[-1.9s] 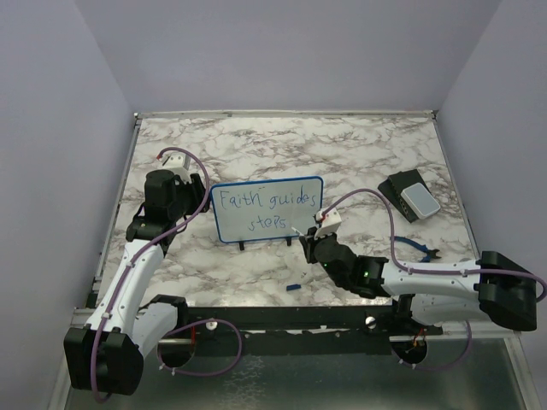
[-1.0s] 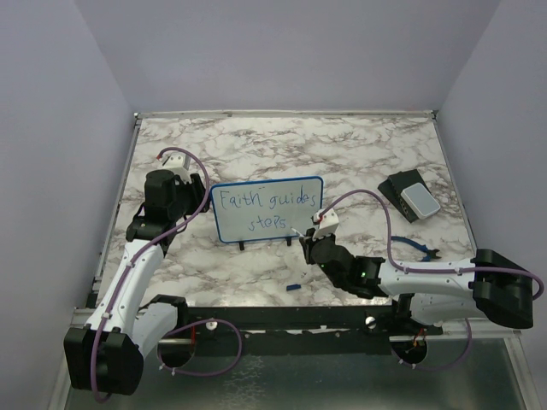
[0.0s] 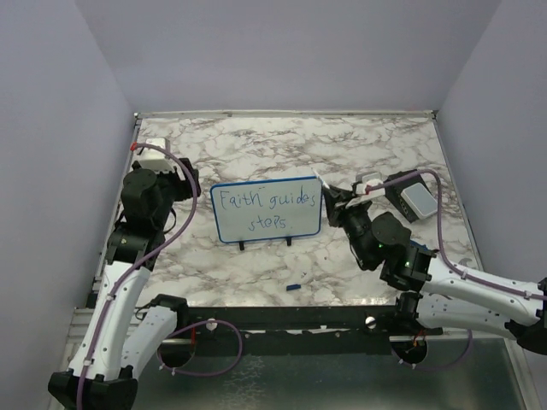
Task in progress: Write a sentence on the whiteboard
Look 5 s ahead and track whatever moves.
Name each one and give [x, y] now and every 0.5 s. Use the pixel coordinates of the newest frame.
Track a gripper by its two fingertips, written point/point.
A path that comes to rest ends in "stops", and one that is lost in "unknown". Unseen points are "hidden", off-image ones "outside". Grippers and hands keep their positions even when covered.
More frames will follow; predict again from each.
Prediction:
white marker pen: [327, 187] [372, 152] [367, 199] [363, 203] [364, 204] [365, 207] [356, 222] [345, 237] [333, 253] [330, 256] [328, 257]
robot's left gripper: [169, 170]/[196, 169] [258, 183]/[277, 198] [295, 271]/[301, 284] [293, 278]/[299, 291] [288, 280]/[293, 290] [293, 284]/[294, 286] [297, 264]/[298, 267] [291, 258]/[292, 260] [293, 261]/[294, 263] [295, 265]/[295, 267] [295, 266]/[296, 268]
robot's right gripper: [326, 185]/[328, 185] [370, 150]/[372, 150] [366, 195]/[368, 196] [362, 200]/[364, 200] [363, 199]/[365, 200] [365, 204]/[367, 205] [367, 211]/[369, 211] [337, 244]/[338, 244] [330, 256]/[331, 256] stops

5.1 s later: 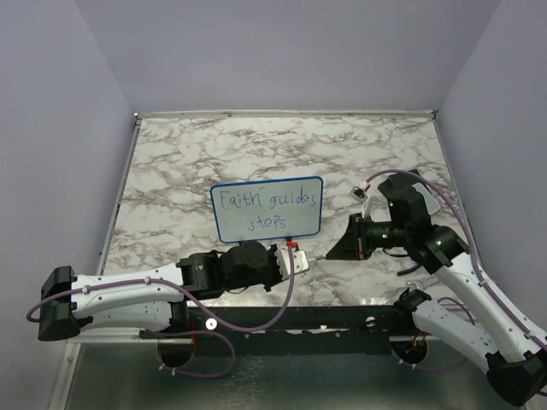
white marker pen: [328, 257] [327, 259] [326, 261] [323, 263] [323, 266] [321, 271] [316, 274] [314, 275] [313, 275] [313, 274] [317, 268]
robot's left gripper: [295, 266]/[295, 268] [295, 266]/[295, 268] [295, 268]/[296, 270] [297, 270]/[298, 272] [300, 274]/[301, 276] [303, 278]/[304, 280] [303, 283]/[303, 285] [302, 286]/[302, 288] [301, 286]/[302, 288] [298, 276]/[304, 288] [280, 255]/[300, 277]
robot's right gripper: [328, 255]/[329, 255] [327, 256]/[328, 256] [325, 260]/[325, 259] [321, 261]/[321, 261] [320, 268]/[321, 267] [320, 272]/[321, 271] [314, 277]/[316, 276] [310, 279]/[312, 278] [307, 280]/[309, 280] [306, 282]/[308, 281] [317, 265]/[318, 265]

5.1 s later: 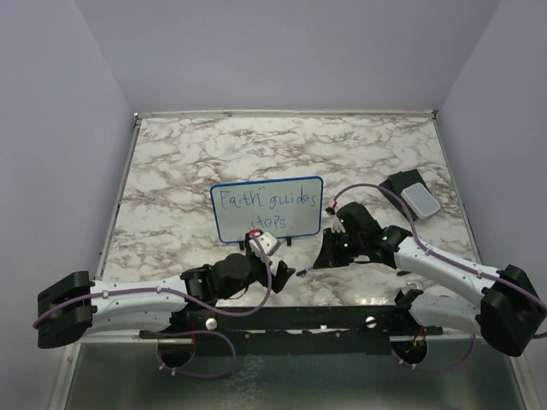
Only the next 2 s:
white marker pen: [318, 266] [308, 269] stops
blue marker cap: [302, 272] [290, 271] [286, 271] stops
robot's left gripper: [274, 249]/[294, 269] [256, 232]/[280, 242] [258, 216]/[283, 226] [234, 151]/[263, 156] [160, 173]/[192, 165]
robot's right gripper: [316, 266]/[317, 266] [306, 268]/[316, 267] [311, 250]/[332, 249] [355, 194]/[379, 199] [377, 169]/[407, 172]

